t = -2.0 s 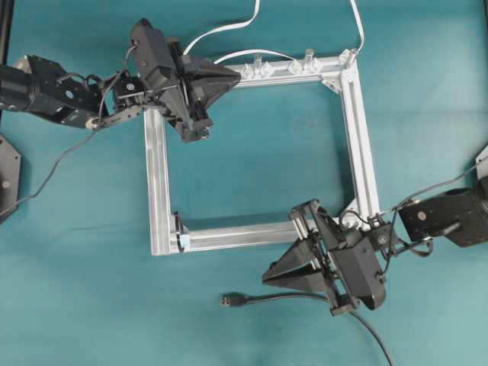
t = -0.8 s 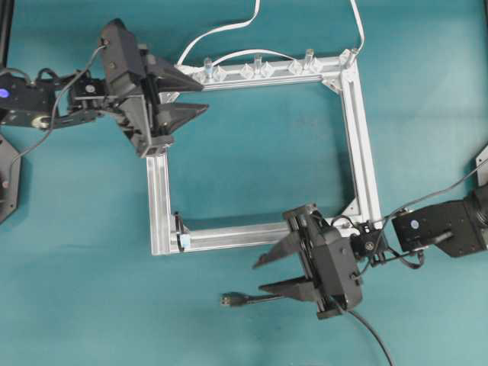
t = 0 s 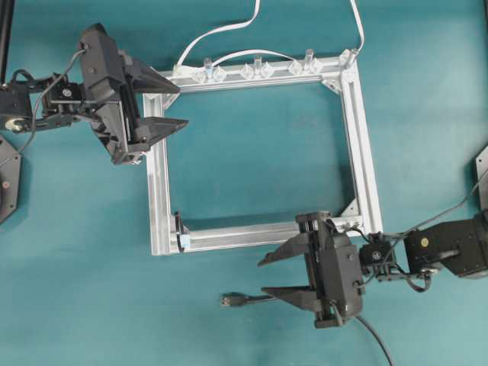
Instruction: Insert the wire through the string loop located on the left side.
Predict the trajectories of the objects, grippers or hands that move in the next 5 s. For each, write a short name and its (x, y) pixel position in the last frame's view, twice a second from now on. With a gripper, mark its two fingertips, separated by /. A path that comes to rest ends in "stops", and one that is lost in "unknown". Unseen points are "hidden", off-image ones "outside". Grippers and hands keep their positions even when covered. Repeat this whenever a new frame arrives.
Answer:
robot's left gripper: (177, 84)/(189, 128) (171, 94)/(182, 138) (163, 101)/(173, 144) (156, 106)/(166, 148) (153, 107)/(164, 150) (153, 105)/(164, 153) (131, 106)/(140, 156) (123, 140)/(123, 192) stops
robot's right gripper: (265, 298)/(260, 261) (263, 309)/(258, 269) (260, 317)/(256, 278) (254, 319)/(251, 280) (254, 315)/(252, 278) (257, 303)/(256, 297) (257, 304)/(256, 298) (256, 305)/(255, 299) (255, 304)/(254, 298) (255, 308)/(254, 302) (257, 304)/(256, 298)

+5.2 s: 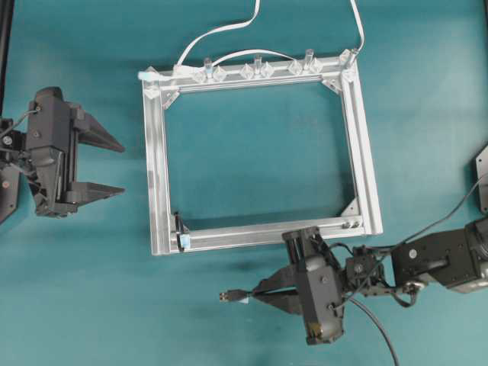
black USB cable: (320, 294) (325, 276) (328, 266) (331, 258) (334, 250) (335, 248) (335, 248) (335, 248) (332, 247) (327, 245) (316, 241)
robot's left gripper: (123, 143)/(122, 196) (122, 144)/(122, 196) (122, 144)/(121, 196) (122, 144)/(121, 196) (121, 144)/(121, 197) (121, 144)/(121, 196) (121, 144)/(121, 196) (121, 147)/(119, 200) (119, 171)/(114, 224) (125, 178)/(119, 231) (134, 187)/(126, 239)
robot's right gripper: (255, 298)/(254, 292) (251, 277)/(250, 270) (248, 261)/(247, 254) (244, 244)/(244, 238) (244, 238)/(244, 232) (244, 238)/(244, 231) (244, 237)/(244, 231) (244, 237)/(243, 231) (243, 237)/(243, 231) (235, 237)/(234, 231) (218, 227)/(218, 221)

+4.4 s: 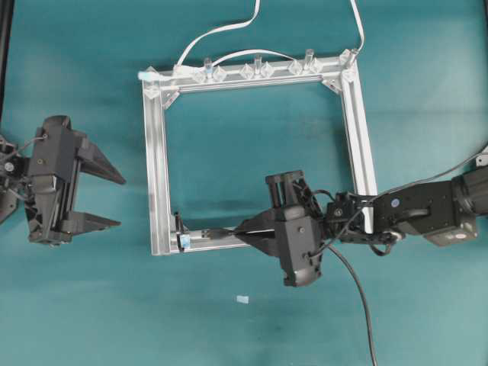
black USB cable: (329, 246) (318, 242) (307, 238) (300, 238) (294, 240) (290, 242) (287, 242) stops
robot's left gripper: (124, 177)/(117, 229) (133, 185)/(125, 238) (137, 189)/(129, 241) (138, 189)/(130, 242) (146, 192)/(138, 244) (161, 204)/(152, 256) (161, 205)/(152, 257) (171, 209)/(163, 260) (171, 210)/(164, 260) (171, 228)/(169, 243) (170, 228)/(168, 243)
robot's right gripper: (237, 238)/(236, 232) (220, 226)/(219, 219) (212, 229)/(211, 223) (200, 232)/(199, 226) (197, 233)/(197, 227) (187, 236)/(187, 229) stops

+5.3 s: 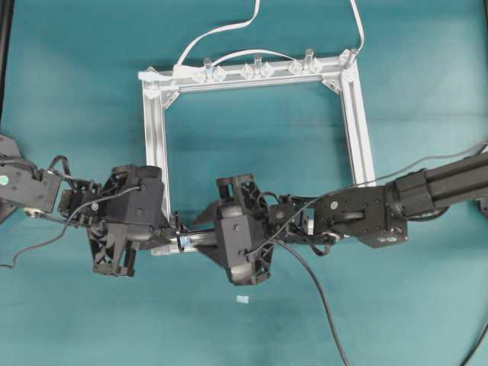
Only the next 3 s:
black USB cable: (285, 246) (285, 246) (280, 250) (274, 261) (276, 277) (281, 295) (284, 310)
robot's left gripper: (170, 228)/(168, 243) (171, 229)/(168, 243) (159, 226)/(157, 241) (136, 226)/(133, 241) (114, 229)/(112, 243) (103, 228)/(101, 243) (102, 229)/(100, 244)
robot's right gripper: (192, 252)/(190, 221) (194, 263)/(190, 211) stops

